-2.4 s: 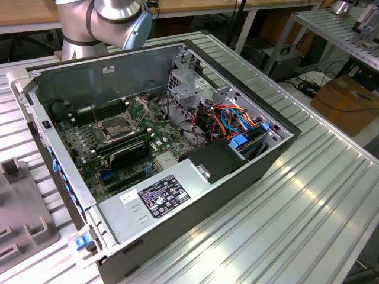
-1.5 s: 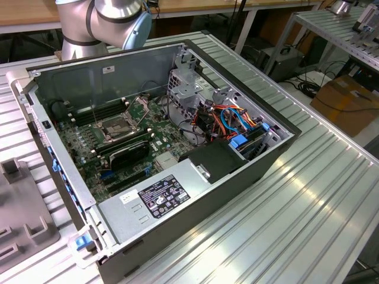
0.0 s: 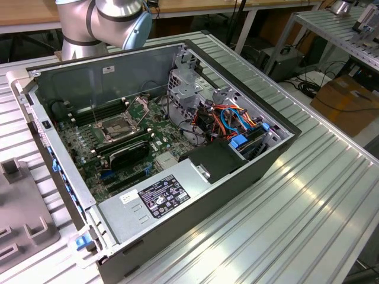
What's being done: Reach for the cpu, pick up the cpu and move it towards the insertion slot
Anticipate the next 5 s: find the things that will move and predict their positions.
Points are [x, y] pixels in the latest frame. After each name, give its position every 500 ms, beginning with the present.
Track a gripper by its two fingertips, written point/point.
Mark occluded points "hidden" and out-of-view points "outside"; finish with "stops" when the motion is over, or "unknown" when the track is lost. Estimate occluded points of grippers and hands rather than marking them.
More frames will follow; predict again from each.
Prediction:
black two-finger gripper: outside outside outside outside outside outside outside outside [0, 132]/[7, 121] [0, 128]/[14, 117] [0, 121]/[27, 111]

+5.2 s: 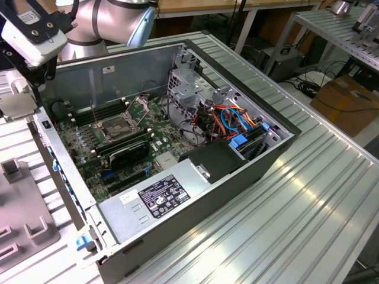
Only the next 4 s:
square silver CPU: [18, 106] [30, 101] [42, 97] [55, 93] [67, 90] [77, 86] [86, 82] [94, 78] [103, 73]
black two-finger gripper: [0, 115]/[39, 105] [14, 110]/[51, 101] [26, 106]/[62, 97] [40, 102]/[73, 93] [52, 98]/[84, 90] [63, 94]/[94, 86] [72, 89]/[101, 82] [81, 84]/[108, 78] [90, 80]/[116, 74]

